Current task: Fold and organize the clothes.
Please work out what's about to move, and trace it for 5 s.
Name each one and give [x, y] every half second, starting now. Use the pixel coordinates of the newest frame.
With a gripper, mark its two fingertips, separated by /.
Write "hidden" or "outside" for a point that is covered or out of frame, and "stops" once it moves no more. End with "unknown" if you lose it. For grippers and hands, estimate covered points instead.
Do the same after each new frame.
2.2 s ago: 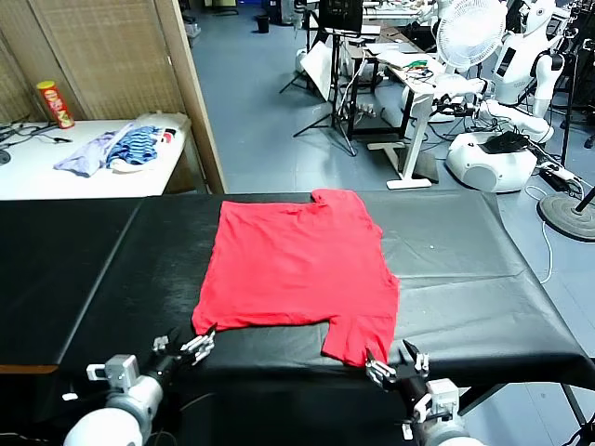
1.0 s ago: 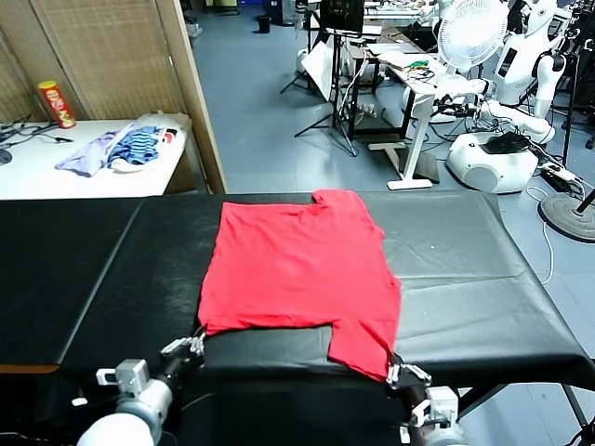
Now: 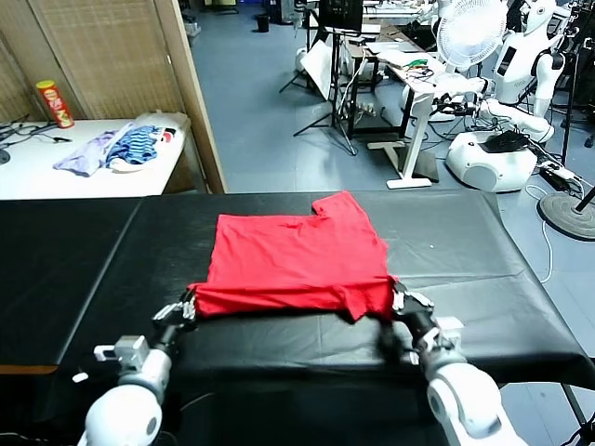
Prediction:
red T-shirt: [299, 260] [297, 257] [297, 257] [298, 259] [298, 267] [298, 278] [297, 295] stops
robot's left gripper: [196, 289]/[199, 289] [188, 283]/[210, 283] [188, 299]/[221, 299] [207, 307]/[215, 307] [197, 310]/[200, 311] [191, 342]/[194, 343] [175, 350]/[202, 357] [162, 290]/[198, 292] [192, 238]/[222, 239] [200, 244]/[225, 242] [221, 239]/[223, 239]
robot's right gripper: [374, 268]/[371, 268] [391, 272]/[362, 278] [396, 300]/[366, 306] [379, 303]/[376, 303] [393, 316]/[390, 316] [397, 342]/[394, 343] [422, 335]/[384, 343] [420, 250]/[386, 254] [385, 222]/[357, 226] [368, 228]/[351, 229] [361, 224]/[359, 224]

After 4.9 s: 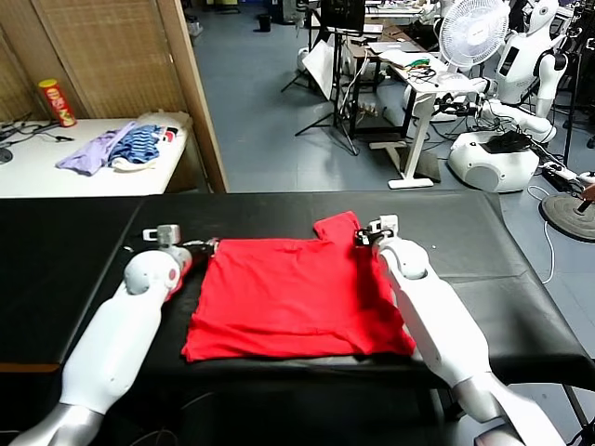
red T-shirt: [298, 295] [297, 281] [296, 274] [297, 290] [297, 295] [297, 295] [296, 294] [294, 291] stops
robot's left gripper: [219, 242]/[222, 241] [217, 214]/[219, 214] [211, 226]/[214, 226] [205, 274]/[208, 274] [198, 285]/[219, 287] [203, 266]/[234, 265] [218, 269]/[226, 268] [207, 260]/[210, 260] [188, 262]/[219, 263] [187, 282]/[217, 277] [212, 288]/[218, 288]
robot's right gripper: [359, 227]/[357, 227] [371, 208]/[369, 208] [387, 232]/[384, 232] [381, 270]/[378, 270] [408, 276]/[384, 279] [412, 256]/[380, 257] [383, 261]/[374, 261] [379, 255]/[376, 255] [408, 255]/[375, 258] [408, 264]/[373, 268] [405, 266]/[370, 270]

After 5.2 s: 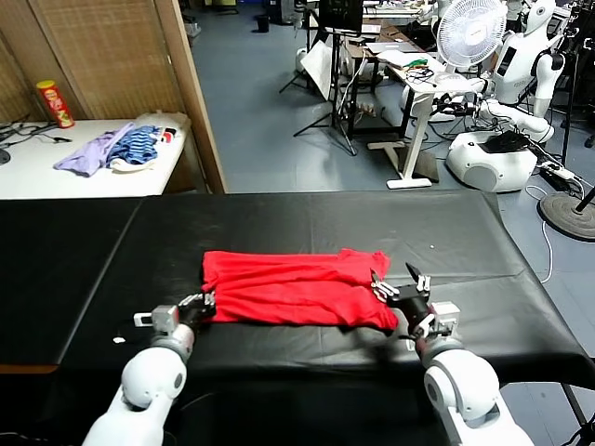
red T-shirt: [295, 288] [234, 281] [248, 280] [263, 282] [268, 283] [271, 283] [273, 283] [275, 281] [276, 281] [276, 281] [220, 276]
robot's left gripper: [213, 288]/[217, 288] [141, 261]/[145, 262] [223, 271]/[226, 272] [285, 264]/[288, 264] [293, 265]/[305, 265] [263, 249]/[295, 251] [206, 273]/[238, 273] [207, 276]/[236, 271] [226, 286]/[244, 271] [237, 280]/[241, 276] [202, 275]/[205, 274]
robot's right gripper: [406, 263]/[370, 268] [407, 262]/[371, 266] [420, 270]/[383, 272] [425, 275]/[388, 277] [419, 273]/[382, 276] [370, 266]/[336, 274] [326, 263]/[297, 280] [340, 253]/[308, 264] [363, 247]/[329, 251] [373, 249]/[338, 252] [398, 262]/[361, 265]

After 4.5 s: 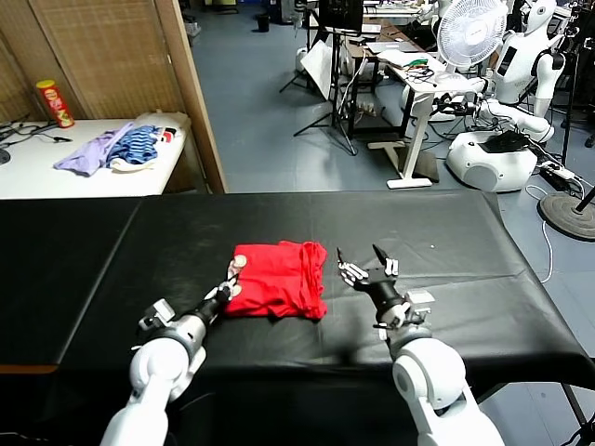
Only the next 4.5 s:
red T-shirt: [276, 281] [220, 276] [139, 255] [170, 263] [223, 275] [234, 272] [244, 269] stops
robot's left gripper: [237, 280]/[241, 276] [202, 275]/[205, 274] [95, 235]/[99, 237] [213, 264]/[216, 265] [274, 262]/[306, 277] [232, 260]/[267, 271] [207, 267]/[243, 275] [202, 278]/[237, 284] [183, 309]/[220, 315] [164, 343]/[203, 343]
robot's right gripper: [373, 249]/[338, 252] [398, 262]/[361, 265] [391, 260]/[355, 263] [395, 268]/[359, 272] [342, 279]/[311, 283] [280, 274]/[259, 276] [280, 251]/[278, 252] [352, 241]/[323, 256] [423, 284]/[382, 294] [438, 344]/[394, 347]

